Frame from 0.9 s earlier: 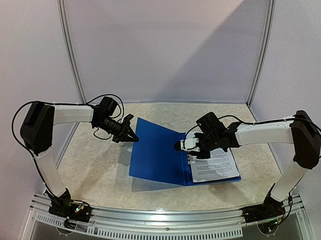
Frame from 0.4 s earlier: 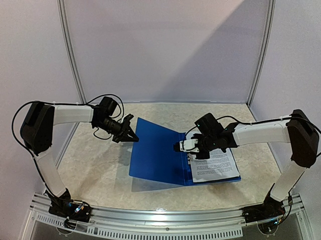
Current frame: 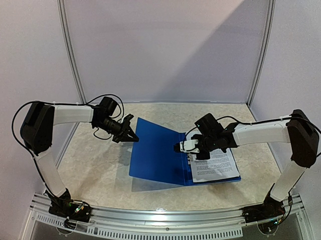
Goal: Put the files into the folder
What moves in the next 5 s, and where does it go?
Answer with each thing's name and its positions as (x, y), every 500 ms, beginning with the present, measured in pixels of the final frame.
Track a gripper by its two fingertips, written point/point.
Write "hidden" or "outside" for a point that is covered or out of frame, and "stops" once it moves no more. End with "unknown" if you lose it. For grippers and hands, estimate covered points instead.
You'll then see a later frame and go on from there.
robot's right gripper: (189, 152)/(189, 152) (189, 158)/(189, 158) (190, 160)/(190, 160) (190, 161)/(190, 161) (191, 160)/(191, 160) (190, 162)/(190, 162) (189, 162)/(189, 162) (188, 161)/(188, 161) (188, 161)/(188, 161) (189, 163)/(189, 161) (190, 165)/(189, 159)

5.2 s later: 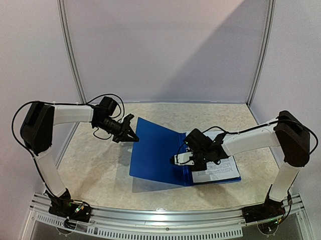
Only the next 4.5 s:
blue clip folder: (183, 155) (183, 155) (183, 156) (184, 155) (180, 153) (171, 154) (166, 161) (163, 163) stops
white printed paper sheets: (211, 157) (211, 157) (211, 157) (211, 157) (200, 157) (179, 160) (173, 164) hidden hidden hidden
robot's left gripper: (138, 140)/(138, 140) (138, 140)/(138, 140) (138, 140)/(138, 140) (138, 141)/(142, 137) (154, 135)/(158, 131) (165, 137)/(170, 135) (172, 137)/(179, 136) (151, 134)/(158, 133) (104, 122)/(114, 125) (75, 132)/(91, 136)
robot's right gripper: (190, 166)/(190, 158) (193, 161)/(194, 144) (230, 142)/(242, 142) (229, 151)/(238, 153) (213, 150)/(221, 152) (190, 151)/(197, 155) (187, 152)/(195, 155) (204, 145)/(213, 145) (200, 140)/(218, 139) (245, 126)/(263, 128)

